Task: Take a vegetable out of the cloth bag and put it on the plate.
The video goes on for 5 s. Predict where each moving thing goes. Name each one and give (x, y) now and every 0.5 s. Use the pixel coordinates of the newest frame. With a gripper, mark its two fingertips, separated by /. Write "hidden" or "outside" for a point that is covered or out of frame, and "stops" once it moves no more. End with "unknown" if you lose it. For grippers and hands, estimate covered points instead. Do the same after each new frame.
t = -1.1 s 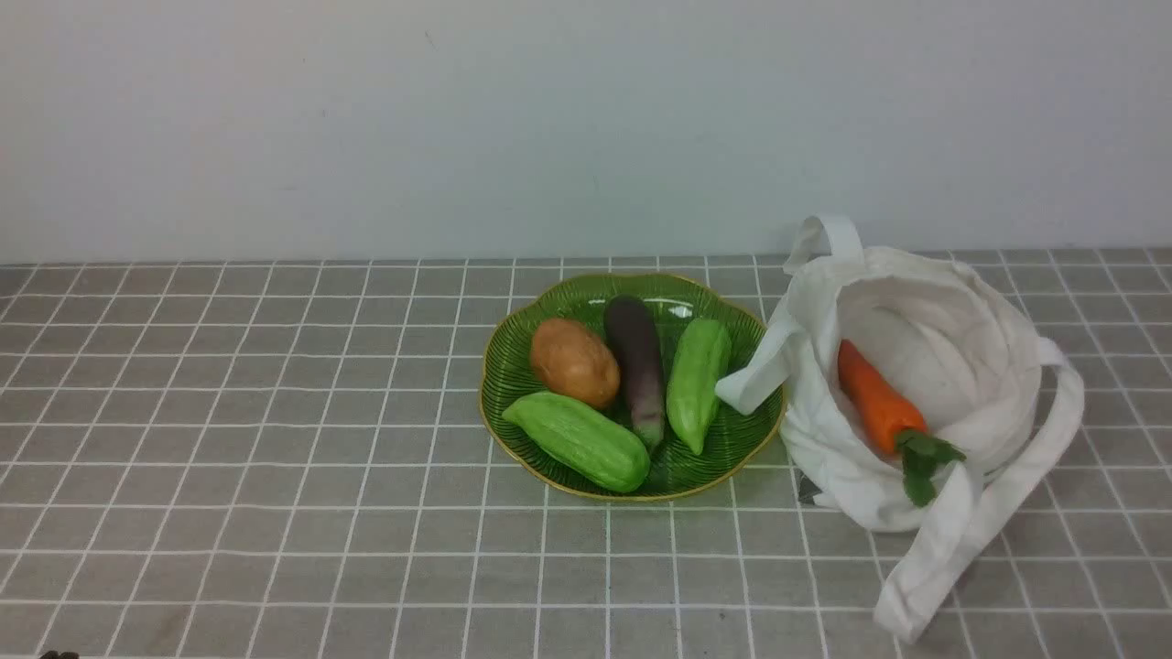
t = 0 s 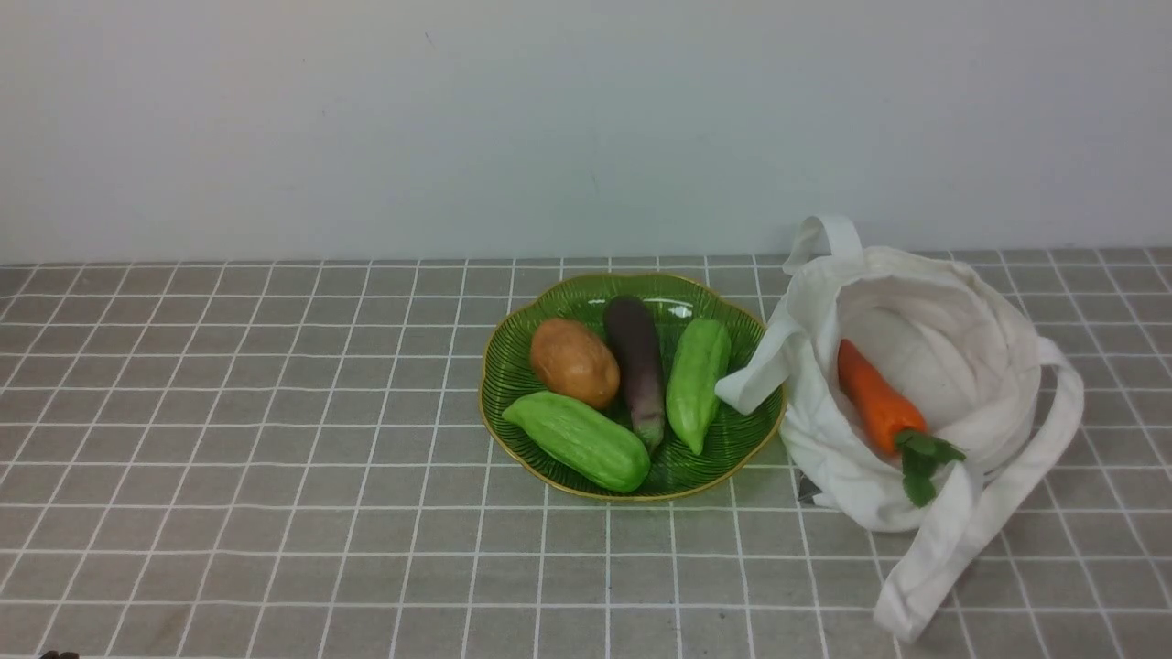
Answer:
orange carrot with green leaves: (894, 419) (894, 419) (894, 419) (894, 419) (894, 419) (894, 419) (894, 419) (922, 409) (926, 389) (665, 364) (666, 401)
robot's right gripper: outside outside outside outside outside (976, 392)/(987, 392) (884, 374)/(933, 371) (865, 426)/(905, 424) (904, 404)/(946, 400) (623, 364)/(662, 354) (602, 349)/(675, 336)

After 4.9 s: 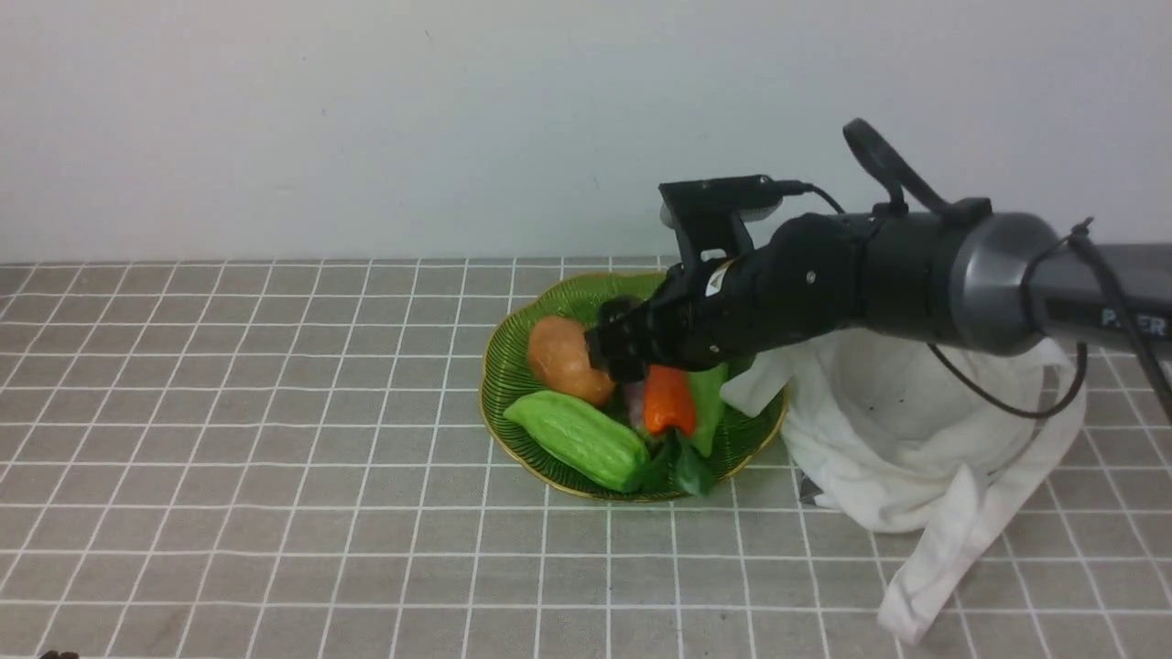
robot's right gripper: (601, 353)/(670, 340) (646, 108)/(722, 93) outside outside outside (1168, 427)/(1169, 427) outside outside stops

